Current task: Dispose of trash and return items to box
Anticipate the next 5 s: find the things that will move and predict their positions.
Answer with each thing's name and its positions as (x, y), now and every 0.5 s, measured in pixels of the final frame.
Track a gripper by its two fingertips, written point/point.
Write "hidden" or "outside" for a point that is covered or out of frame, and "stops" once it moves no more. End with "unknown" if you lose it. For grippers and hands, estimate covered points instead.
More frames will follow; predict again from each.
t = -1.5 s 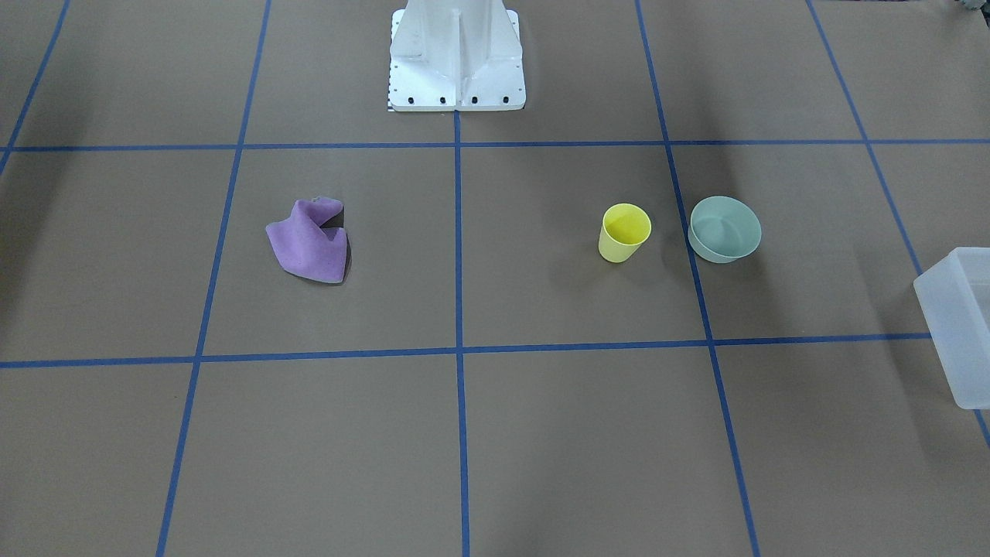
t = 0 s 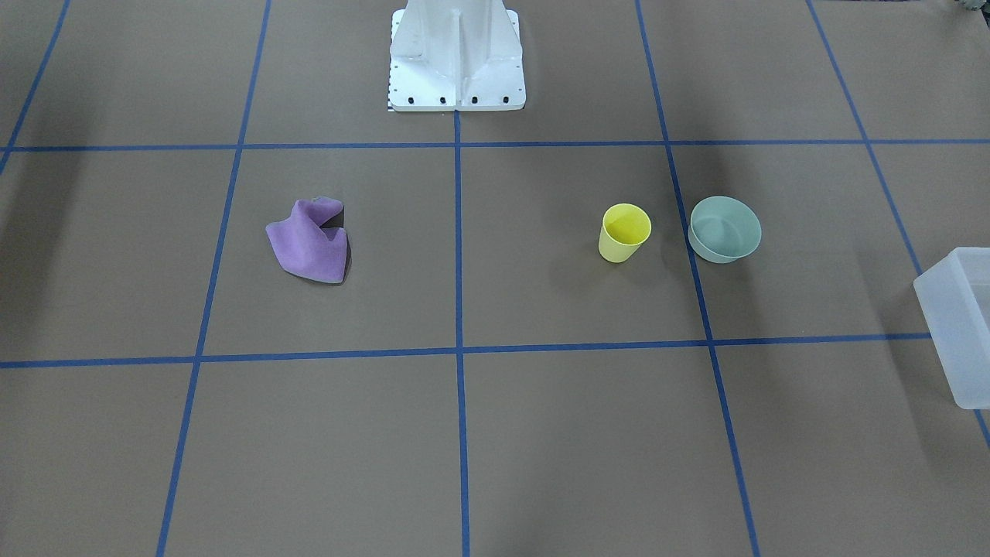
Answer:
pale green bowl: (724, 231) (724, 231) (724, 231) (724, 231) (719, 228) (742, 228) (854, 240) (988, 243) hidden hidden hidden
right gripper: outside outside (814, 240)/(867, 255) (761, 237)/(797, 249) (740, 236)/(759, 242) (767, 237)/(772, 239) (860, 243)/(866, 248) outside outside outside outside

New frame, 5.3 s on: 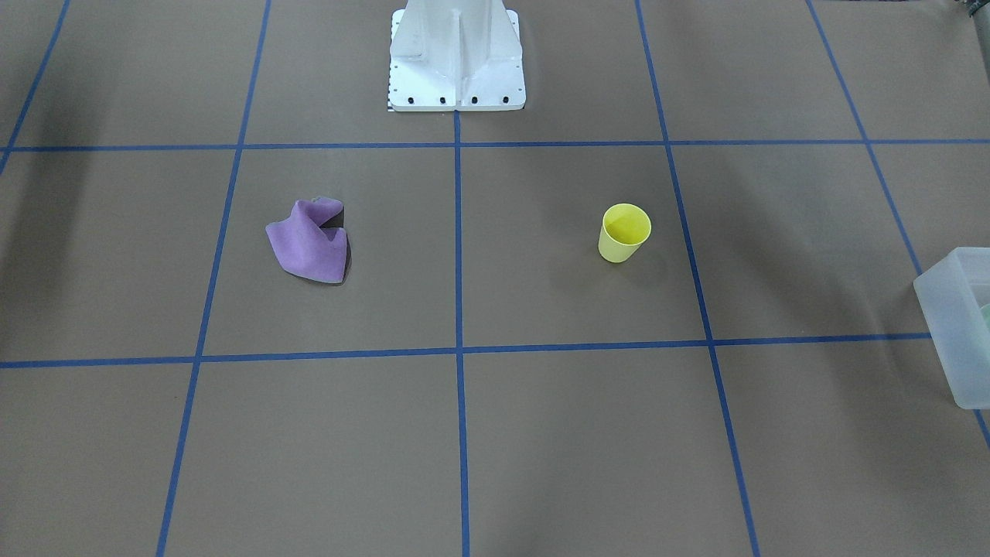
yellow cup: (623, 232) (623, 232) (623, 232) (623, 232) (620, 233) (617, 234) (634, 235) (763, 236) (892, 236) (973, 237) hidden
right gripper: outside outside outside (843, 234)/(902, 245) (769, 235)/(809, 243) (695, 236)/(716, 240) (633, 237)/(637, 238) outside outside outside outside

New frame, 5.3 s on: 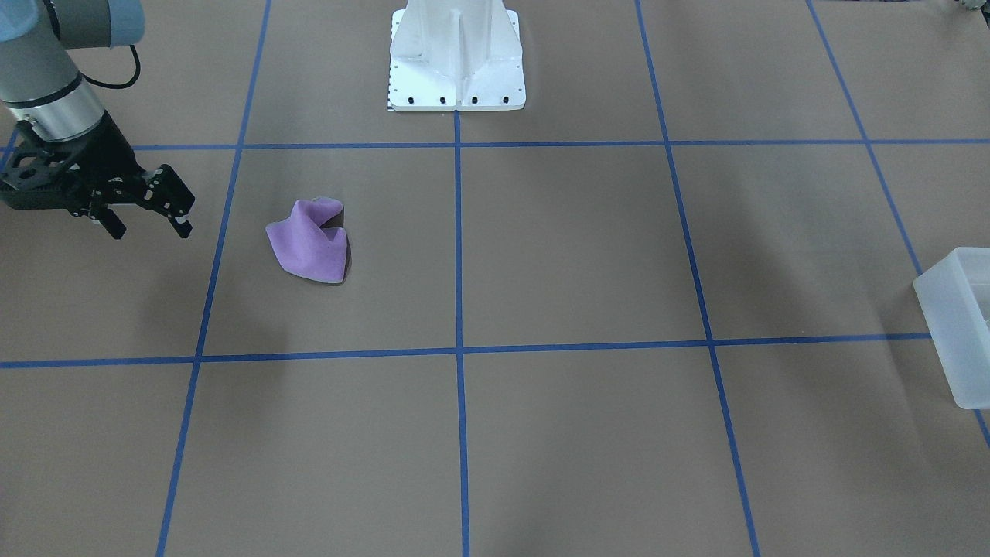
purple cloth: (309, 241) (309, 241) (309, 241) (309, 241) (309, 241) (309, 241) (298, 230) (188, 221) (124, 217) hidden hidden
left gripper: (119, 235)/(186, 234) (147, 233)/(213, 231) (176, 231)/(241, 228) (204, 229)/(269, 225) (241, 220)/(290, 217) (280, 211)/(311, 209) (277, 193)/(286, 192) (154, 177)/(161, 177) (80, 169)/(88, 169) outside outside

